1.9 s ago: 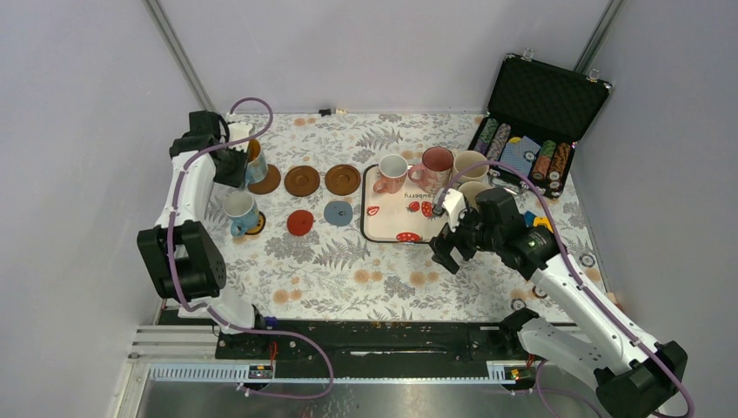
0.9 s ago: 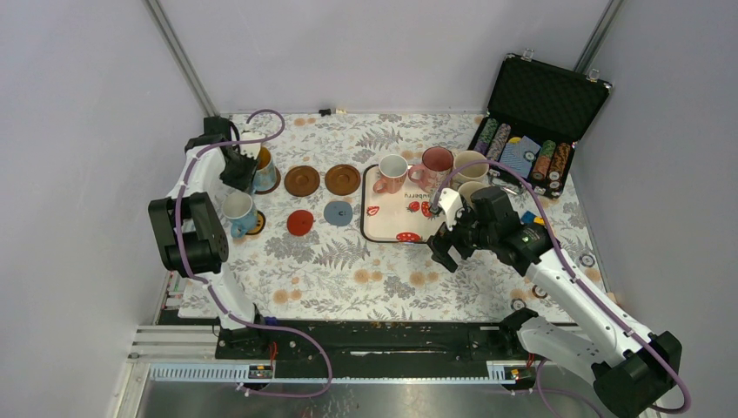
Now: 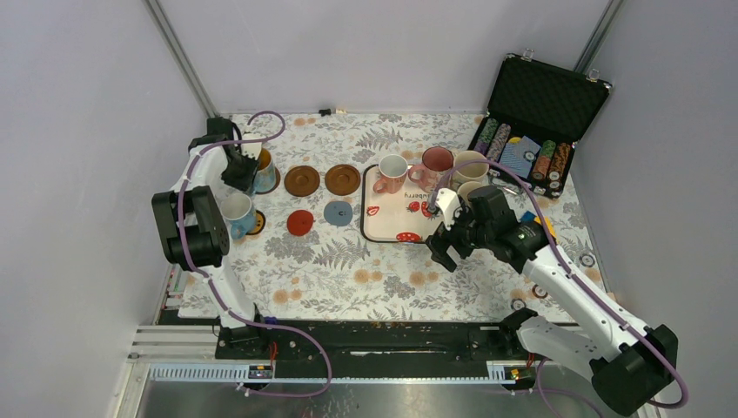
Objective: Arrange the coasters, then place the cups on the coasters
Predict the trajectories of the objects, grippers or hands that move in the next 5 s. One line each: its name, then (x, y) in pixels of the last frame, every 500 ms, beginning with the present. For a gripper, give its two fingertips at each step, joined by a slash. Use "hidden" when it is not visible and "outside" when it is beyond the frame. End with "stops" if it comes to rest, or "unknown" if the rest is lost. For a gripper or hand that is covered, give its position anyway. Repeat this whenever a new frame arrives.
robot's left gripper: (245, 189)/(250, 191) (241, 181)/(253, 185) (225, 171)/(255, 181) (265, 159)/(294, 187) (315, 192)/(333, 223) (317, 200)/(335, 231) (254, 217)/(286, 240) (248, 228)/(283, 243) stops
robot's right gripper: (432, 257)/(450, 229) (432, 257)/(449, 229) (432, 257)/(449, 229) (437, 246)/(458, 220) (445, 233)/(470, 209) (462, 214)/(494, 196) (439, 189)/(470, 174) (419, 169)/(448, 152) (411, 154)/(436, 137) (423, 175)/(447, 155) (426, 188)/(451, 169)

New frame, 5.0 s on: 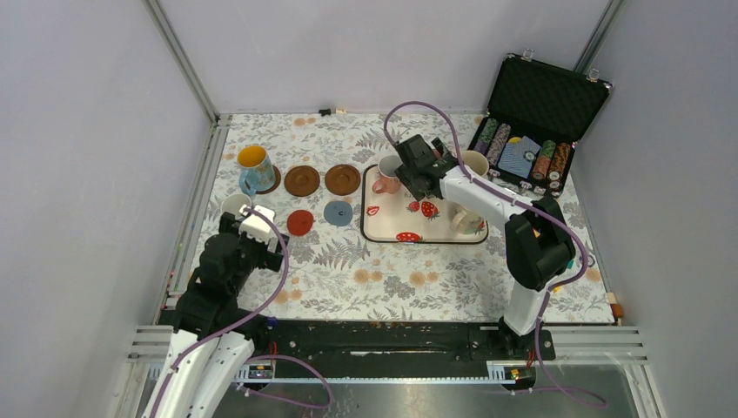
large pink mug: (434, 170) (434, 170) (433, 170) (428, 172) (424, 172) (420, 173) (415, 174) (396, 172) (347, 143) (312, 135) (298, 160)
robot's right gripper: (427, 187)/(452, 168) (422, 190)/(446, 172) (427, 192)/(442, 181) (430, 187)/(440, 180) (423, 194)/(434, 186) (426, 191)/(432, 188) (426, 191)/(431, 188) (429, 185)/(435, 182) (401, 146)/(407, 142) (314, 158)/(319, 153) (309, 166)/(313, 161)

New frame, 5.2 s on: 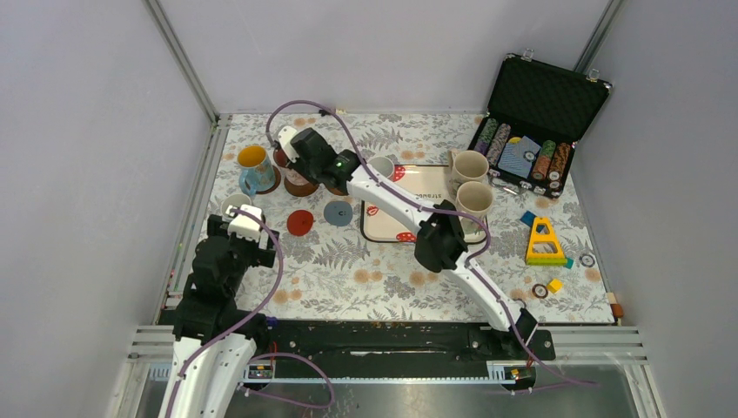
robot's left gripper: (233, 226)/(271, 236) (233, 226)/(271, 236) (232, 226)/(271, 236) (232, 226)/(271, 236) (232, 226)/(271, 236) (232, 226)/(270, 236) (235, 201)/(270, 214) (244, 184)/(258, 188) (234, 174)/(252, 178) (243, 179)/(249, 180) (244, 179)/(250, 180)
robot's right gripper: (308, 171)/(312, 165) (312, 177)/(315, 172) (309, 173)/(313, 169) (309, 177)/(313, 172) (299, 179)/(318, 157) (371, 195)/(390, 166) (433, 277)/(445, 242) (431, 270)/(446, 238) stops

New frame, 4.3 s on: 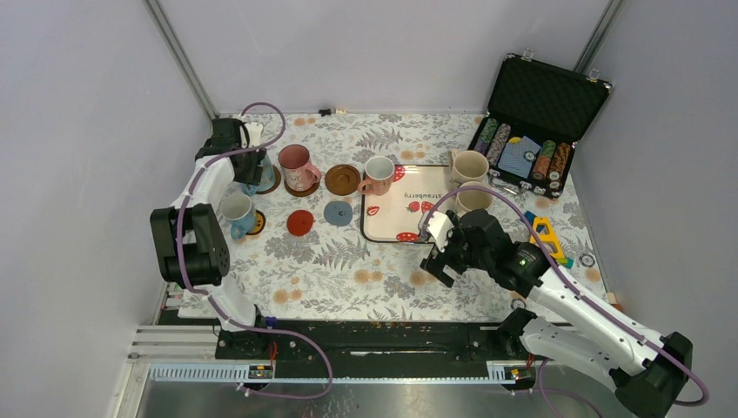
robot's left gripper: (240, 176)/(256, 180) (244, 179)/(249, 180) (245, 179)/(250, 180) (232, 179)/(264, 184) (220, 204)/(259, 212) (228, 229)/(266, 236) stops
robot's right gripper: (429, 269)/(444, 237) (428, 269)/(443, 237) (428, 269)/(442, 238) (428, 269)/(442, 237) (433, 245)/(454, 215) (450, 209)/(477, 186) (459, 206)/(485, 184) (463, 204)/(491, 184) (463, 209)/(493, 190) (462, 219)/(491, 199) (471, 226)/(499, 206)

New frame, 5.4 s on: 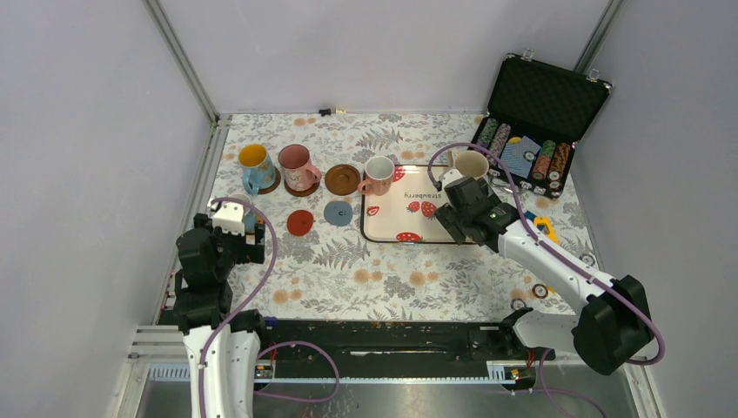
tall cream patterned mug: hidden hidden hidden hidden hidden (466, 207) (459, 204) (444, 173) (362, 163) (335, 154) (333, 154)
robot's right gripper: (463, 228)/(491, 208) (461, 228)/(489, 208) (461, 226)/(490, 206) (461, 225)/(490, 206) (463, 229)/(491, 210) (465, 231)/(489, 217) (470, 227)/(475, 224) (460, 189)/(466, 186) (376, 169)/(381, 164) (336, 149)/(342, 145) (337, 158)/(342, 155)

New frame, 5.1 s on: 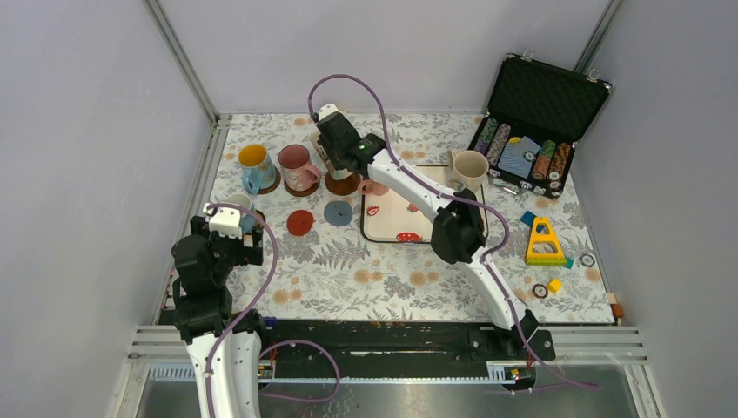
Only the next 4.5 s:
robot's right gripper: (338, 157)/(343, 154) (341, 153)/(346, 150) (340, 154)/(345, 151) (341, 160)/(347, 157) (342, 177)/(359, 168) (340, 153)/(368, 135) (382, 163)/(413, 140) (384, 177)/(411, 149) (381, 181)/(405, 151) (382, 191)/(403, 160)

